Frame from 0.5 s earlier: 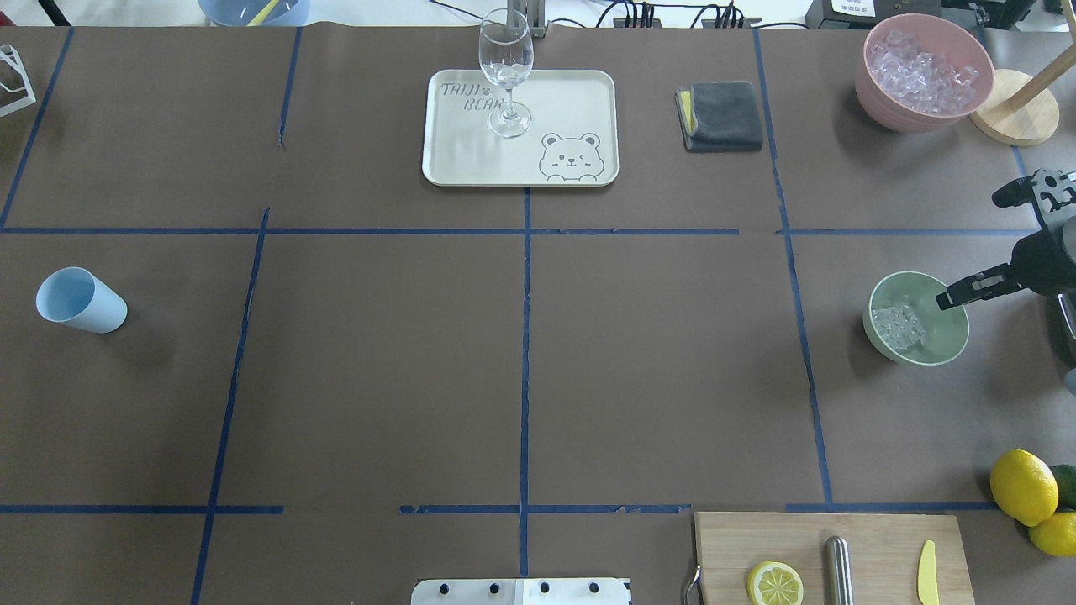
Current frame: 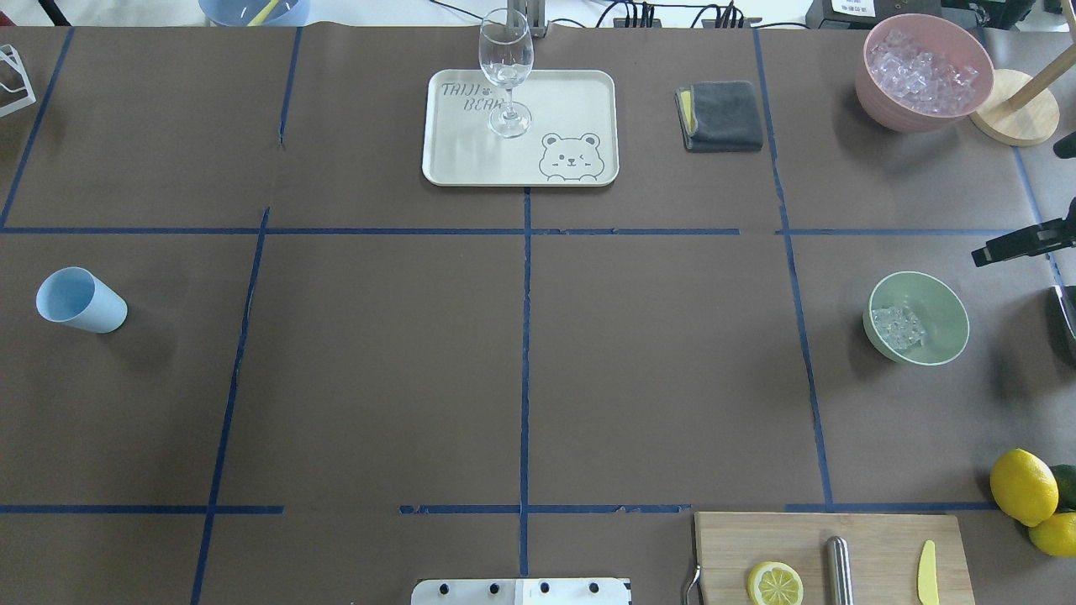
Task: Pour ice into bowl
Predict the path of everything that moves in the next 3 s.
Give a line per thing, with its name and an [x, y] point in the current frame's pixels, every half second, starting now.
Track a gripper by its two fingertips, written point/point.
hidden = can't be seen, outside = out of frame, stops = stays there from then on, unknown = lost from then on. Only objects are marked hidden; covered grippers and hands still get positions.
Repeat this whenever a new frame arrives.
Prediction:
robot's right gripper: [987, 255]/[1040, 243] outside outside outside outside outside outside

